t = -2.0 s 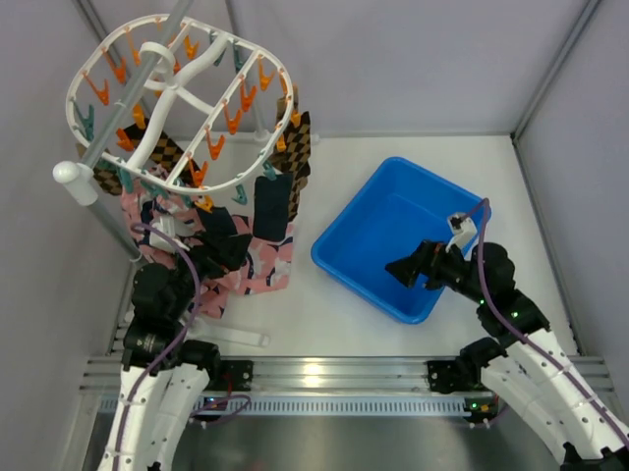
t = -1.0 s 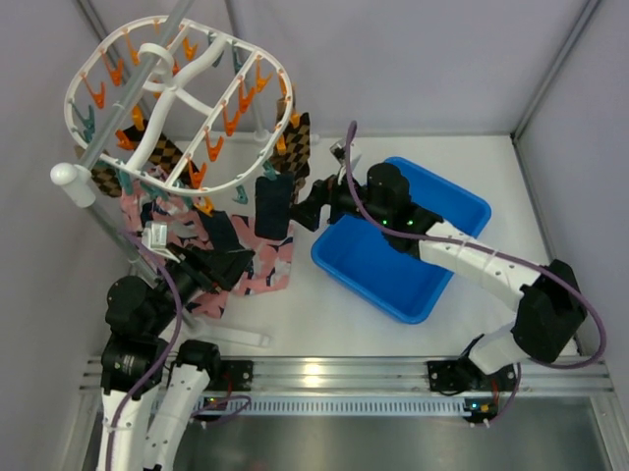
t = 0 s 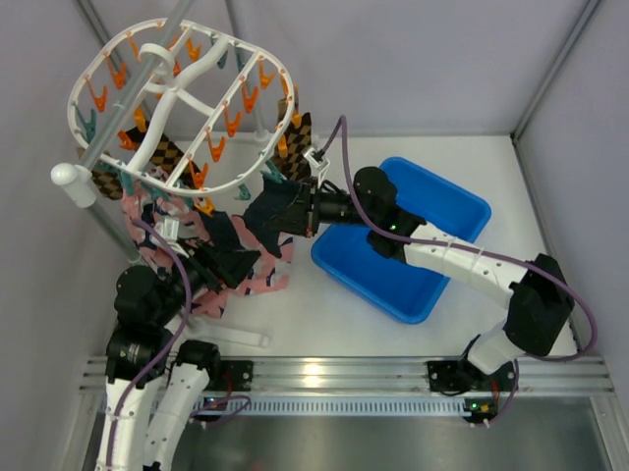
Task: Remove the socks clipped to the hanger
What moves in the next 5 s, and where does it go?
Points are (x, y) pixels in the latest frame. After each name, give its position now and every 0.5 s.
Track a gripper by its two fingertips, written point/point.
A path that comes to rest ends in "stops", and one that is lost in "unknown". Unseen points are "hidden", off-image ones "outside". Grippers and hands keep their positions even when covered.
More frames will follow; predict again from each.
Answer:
dark navy sock: (269, 213) (271, 224) (267, 234) (262, 244) (257, 253) (254, 262) (252, 268) (253, 270) (254, 277) (254, 302) (257, 302)
dark navy sock: (222, 235) (221, 236) (217, 239) (214, 240) (213, 241) (204, 246) (196, 246) (196, 247) (198, 248) (214, 243) (233, 233)
brown and yellow argyle sock: (294, 170) (295, 170) (295, 171) (295, 173) (295, 175) (293, 182) (285, 204) (286, 202) (286, 198) (294, 188) (291, 152)
robot's left gripper: (238, 251)/(258, 251) (242, 255)/(264, 256) (255, 257)/(271, 274) (264, 267)/(264, 267) (262, 277)/(262, 277) (262, 288)/(262, 289) (262, 293)/(262, 293) (262, 295)/(262, 296) (261, 298)/(261, 298) (264, 296)/(264, 296) (265, 289)/(265, 289)
robot's right gripper: (264, 225)/(264, 224) (270, 234)/(270, 234) (266, 242)/(265, 242) (262, 250)/(260, 249) (277, 233)/(295, 211) (259, 224)/(272, 193) (244, 214)/(255, 182) (224, 210)/(237, 180) (227, 193)/(228, 191) (244, 222)/(266, 197) (298, 284)/(305, 261)

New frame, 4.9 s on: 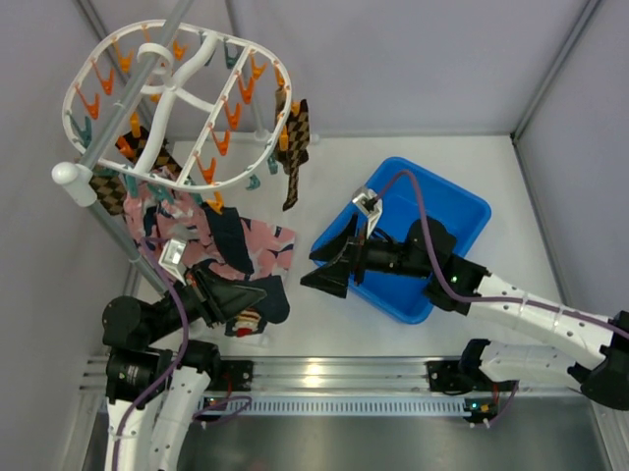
dark navy sock: (257, 303) (258, 296) (258, 295) hidden hidden hidden (414, 237) (414, 237) (414, 237) (414, 237) hidden
dark navy sock: (229, 237) (247, 221) (242, 229) (234, 234) (226, 239) (223, 240) (226, 240) (241, 241) (267, 248) (264, 261) (267, 262)
brown and yellow argyle sock: (293, 152) (287, 150) (290, 146) (293, 156) (296, 167) (296, 173) (297, 170) (295, 164) (293, 158) (292, 153) (296, 159)
robot's left gripper: (265, 290)/(265, 290) (265, 288)/(265, 288) (263, 284)/(266, 295) (264, 283)/(267, 295) (264, 284)/(268, 296) (222, 290)/(225, 323) (192, 294)/(202, 325) (214, 269)/(229, 280) (221, 250)/(242, 256) (224, 225)/(247, 233) (218, 219)/(244, 226)
robot's right gripper: (301, 278)/(309, 255) (278, 317)/(280, 294) (268, 299)/(268, 298) (365, 216)/(373, 213) (337, 247)/(368, 236) (254, 257)/(277, 234) (216, 254)/(238, 230) (237, 249)/(240, 246) (261, 249)/(262, 246) (269, 278)/(270, 275) (279, 279)/(279, 277)

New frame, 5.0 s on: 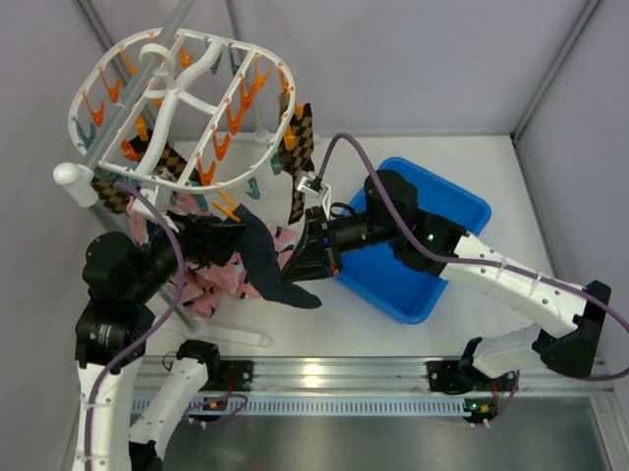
dark navy sock: (267, 262) (266, 262) (266, 260) (260, 253) (250, 253) (243, 259) (233, 266) (237, 268) (238, 272) stops
robot's left gripper: (219, 218)/(244, 225) (220, 202)/(246, 212) (212, 206)/(237, 211) (234, 263)/(250, 273) (246, 283)/(261, 297) (243, 284)/(259, 300) (249, 293)/(249, 293) (251, 296)/(251, 296) (252, 301)/(252, 301) (252, 304)/(253, 304) (253, 309)/(253, 309)
robot's right gripper: (279, 278)/(279, 276) (281, 277)/(281, 277) (282, 276)/(282, 276) (271, 262)/(271, 261) (259, 256)/(259, 255) (249, 267)/(249, 267) (236, 270)/(240, 263) (232, 241)/(247, 215) (209, 240)/(227, 212) (200, 233)/(222, 204) (193, 223)/(219, 197)

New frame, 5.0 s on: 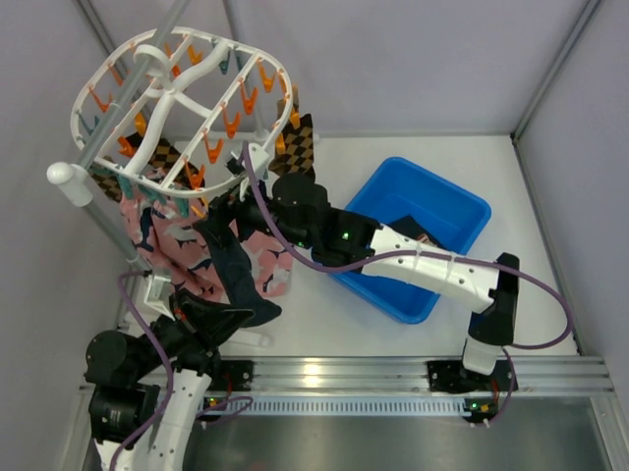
dark navy sock: (237, 276) (239, 277) (244, 279) (244, 278) (247, 278) (245, 275) (245, 275) (244, 276) (249, 283) (256, 308) (254, 313)
brown and yellow argyle sock: (295, 167) (294, 161) (294, 162) (296, 157) (291, 148) (295, 159) (296, 161) (293, 159) (298, 162) (292, 150) (284, 137)
robot's right gripper: (193, 225)/(219, 199) (193, 211)/(217, 192) (202, 202)/(206, 200) (196, 206)/(222, 190) (198, 207)/(233, 187) (194, 223)/(232, 197) (198, 211)/(233, 189) (191, 217)/(221, 198) (207, 205)/(212, 201) (228, 250)/(266, 224) (273, 317)/(290, 281)

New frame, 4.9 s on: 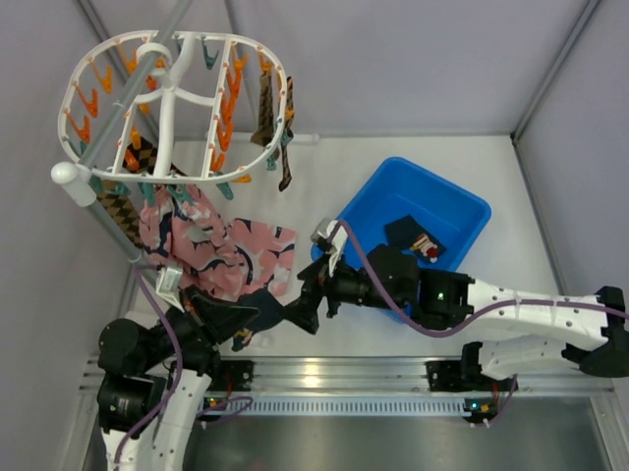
dark navy sock: (254, 314) (254, 306) (399, 235) (411, 238) stops
brown and yellow argyle sock: (283, 135) (289, 149) (295, 158) (294, 169) (298, 162) (300, 183) (284, 210) (282, 235) (276, 257) (264, 258) (260, 261)
white round clip hanger: (172, 107) (174, 108) (181, 109) (185, 110) (183, 110) (180, 115) (196, 117) (197, 120) stops
robot's left gripper: (258, 307)/(258, 308) (251, 301)/(261, 318) (251, 298)/(262, 314) (253, 301)/(263, 316) (256, 304)/(265, 321) (255, 302)/(265, 318) (249, 284)/(265, 297) (251, 265)/(270, 285) (258, 264)/(272, 292) (267, 278)/(267, 278) (262, 286)/(262, 287)
robot's right gripper: (277, 310)/(297, 275) (271, 309)/(271, 308) (377, 221)/(416, 216) (300, 192)/(331, 172) (296, 162)/(322, 140) (295, 187)/(295, 187) (279, 230)/(279, 229) (282, 254)/(282, 253) (276, 267)/(276, 266) (253, 266)/(252, 256) (271, 240)/(283, 213)

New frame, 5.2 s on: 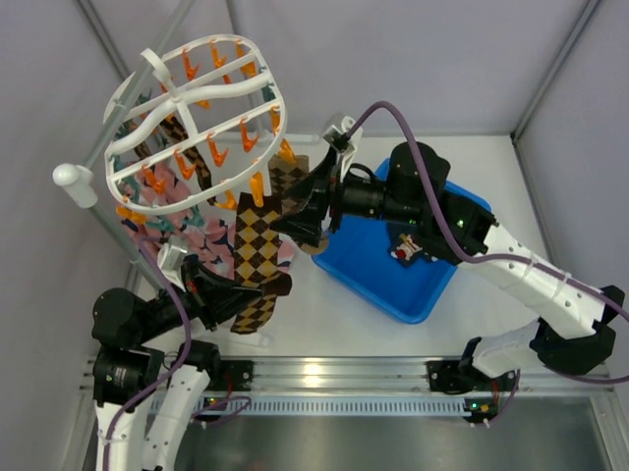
brown and yellow argyle sock: (258, 262) (258, 265) (259, 273) (258, 304) (257, 300) (255, 298) (255, 294) (261, 287) (261, 292) (292, 261) (378, 273)
white round clip hanger: (194, 124) (194, 124) (193, 124) (191, 123) (190, 115) (184, 113) (184, 114) (187, 116) (191, 118) stops
robot's left gripper: (262, 289)/(262, 289) (262, 292)/(263, 293) (263, 295)/(263, 295) (263, 299)/(263, 299) (260, 293)/(260, 293) (259, 290)/(259, 291) (258, 291)/(258, 291) (258, 290)/(258, 291) (258, 291)/(258, 291) (253, 279)/(263, 303) (256, 279)/(267, 300)
robot's right gripper: (270, 223)/(284, 192) (255, 219)/(270, 191) (240, 197)/(249, 177) (244, 195)/(248, 188) (297, 260)/(310, 229) (277, 299)/(280, 272) (271, 285)/(272, 284) (280, 278)/(280, 276) (274, 296)/(276, 273) (288, 257)/(288, 256) (374, 218)/(412, 208)

